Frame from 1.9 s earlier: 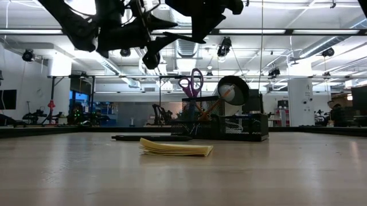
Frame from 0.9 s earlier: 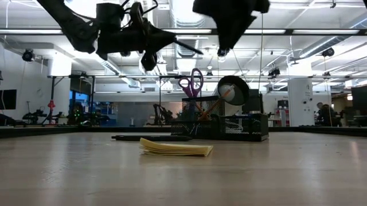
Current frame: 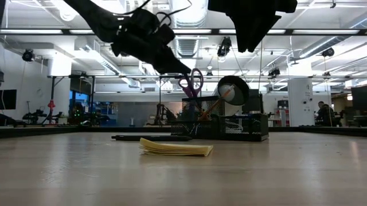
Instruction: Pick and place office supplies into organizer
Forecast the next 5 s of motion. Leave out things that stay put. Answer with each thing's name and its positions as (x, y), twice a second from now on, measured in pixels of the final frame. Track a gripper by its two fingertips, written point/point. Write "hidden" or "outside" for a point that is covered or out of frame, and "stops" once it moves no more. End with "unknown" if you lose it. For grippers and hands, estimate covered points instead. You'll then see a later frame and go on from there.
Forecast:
black pen: (192, 89) (196, 107) (201, 113) hidden hidden hidden hidden (201, 113) stops
black pen: (159, 138) (159, 138) (159, 138) (159, 138) (159, 138) (159, 138) (157, 138) (154, 110) (159, 78) (163, 69) (163, 69)
robot's left gripper: (188, 66)/(188, 66) (194, 75)/(194, 72) (173, 68)/(171, 61) (121, 77)/(114, 63) (110, 70)/(103, 55) (111, 76)/(105, 61) (114, 73)/(108, 58) (116, 65)/(109, 50) (122, 43)/(115, 29) (134, 55)/(126, 49) (152, 61)/(146, 57)
robot's right gripper: (242, 54)/(249, 52) (243, 55)/(250, 53) (226, 56)/(232, 55) (192, 103)/(195, 105) (184, 133)/(185, 132) (184, 143)/(184, 141) (183, 145)/(183, 145) (174, 122)/(174, 122) (182, 79)/(182, 79) (184, 75)/(184, 75) (184, 75)/(184, 75)

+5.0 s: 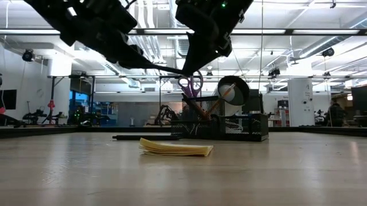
black pen: (163, 69) (163, 66) (176, 76) (188, 87) (199, 98) (201, 112) stops
robot's left gripper: (152, 61)/(146, 57) (152, 59)/(152, 59) (157, 60)/(157, 61) (181, 66)/(180, 67) (194, 79)/(191, 81) (172, 73)/(165, 71) (138, 93)/(131, 91) (135, 125)/(127, 125) (136, 139)/(131, 141) (134, 143)/(134, 143) (131, 94)/(130, 94)
robot's right gripper: (184, 75)/(184, 75) (185, 74)/(185, 74) (247, 86)/(251, 85) (259, 81)/(266, 81) (257, 80)/(263, 80) (254, 79)/(260, 79) (214, 83)/(218, 85) (198, 87)/(202, 89) (198, 88)/(202, 90) (198, 89)/(202, 90) (190, 84)/(194, 86)

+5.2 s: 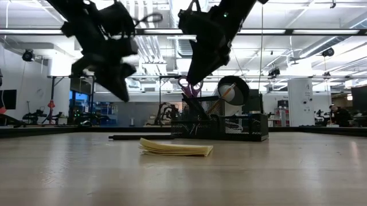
black pen: (142, 137) (142, 137) (142, 137) (142, 137) (142, 138) (138, 138) (135, 138) (134, 138) (132, 137) (130, 137) (136, 115)
robot's left gripper: (130, 97)/(130, 97) (123, 113)/(123, 113) (118, 88)/(118, 88) (111, 83)/(111, 83) (109, 90)/(109, 90) (114, 102)/(114, 102) (108, 123)/(108, 123) (114, 127)/(111, 126) (114, 138)/(104, 137) (114, 142)/(110, 142) (109, 140)/(108, 140)
robot's right gripper: (188, 84)/(192, 85) (169, 120)/(171, 118) (160, 135)/(162, 134) (166, 144)/(167, 143) (171, 147)/(171, 147) (167, 154)/(168, 154) (162, 152)/(162, 152) (161, 152)/(162, 152) (158, 151)/(159, 151) (153, 148)/(154, 148) (154, 139)/(156, 138)

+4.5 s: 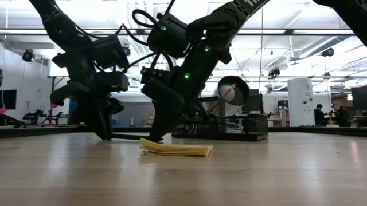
black pen: (130, 137) (136, 115) (147, 93) (176, 79) (190, 83) (198, 104) (202, 112) (202, 112) (202, 112) hidden hidden
robot's left gripper: (114, 142)/(110, 142) (109, 140)/(108, 140) (123, 85)/(121, 85) (160, 64)/(159, 66) (177, 67)/(175, 68) (195, 84)/(191, 88) (168, 59)/(163, 64) (141, 62)/(134, 62) (159, 81)/(149, 81) (172, 118)/(163, 119) (170, 124)/(161, 125)
robot's right gripper: (153, 148)/(154, 148) (154, 139)/(156, 138) (209, 99)/(212, 97) (264, 78)/(267, 77) (269, 76)/(272, 75) (269, 76)/(272, 75) (253, 78)/(253, 78) (221, 136)/(214, 125) (197, 130)/(187, 115) (212, 144)/(198, 127) (206, 159)/(192, 139)

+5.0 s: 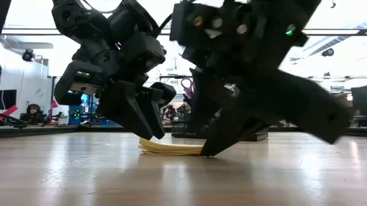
yellow sticky note pad: (175, 149) (170, 147) (166, 146) (164, 139) (164, 129) (183, 111) (227, 80) (234, 85) (237, 104) (240, 119) (244, 127)
robot's left gripper: (170, 124)/(161, 125) (170, 123)/(161, 124) (183, 97)/(180, 98) (170, 134)/(165, 135) (169, 134)/(163, 135) (169, 134)/(163, 134) (162, 95)/(157, 95) (151, 86)/(147, 85) (137, 99)/(133, 98) stops
robot's right gripper: (206, 159)/(192, 139) (197, 159)/(190, 147) (191, 153)/(186, 144) (193, 152)/(187, 142) (184, 147)/(181, 138) (175, 135)/(175, 134) (225, 85)/(225, 85) (239, 90)/(239, 90) (246, 119)/(246, 119) (243, 124)/(243, 124) (255, 131)/(254, 127)

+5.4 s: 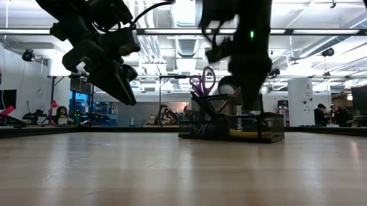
black pen: (209, 112) (209, 112) (209, 112) (208, 112) (207, 112) (205, 112) (201, 112) stops
black pen: (210, 112) (210, 112) (210, 112) (208, 112) (208, 112) (206, 111) (202, 111) stops
black pen: (210, 112) (210, 112) (210, 112) (209, 112) (208, 112) (207, 111) (203, 111) stops
robot's left gripper: (138, 98)/(134, 97) (154, 90)/(152, 90) (180, 107)/(180, 104) (184, 112)/(183, 109) (180, 96)/(181, 95) (186, 122)/(186, 120) (168, 109)/(166, 106) (140, 68)/(139, 64) (106, 2)/outside outside (76, 2)/outside
robot's right gripper: (251, 115)/(251, 110) (281, 87)/(292, 87) (323, 122)/(335, 121) (294, 134)/(301, 133) (292, 134)/(298, 133) (289, 133)/(295, 132) (280, 129)/(286, 128) (279, 106)/(282, 106) (266, 23)/(267, 24) (285, 20)/(285, 22) (296, 23)/(295, 25)

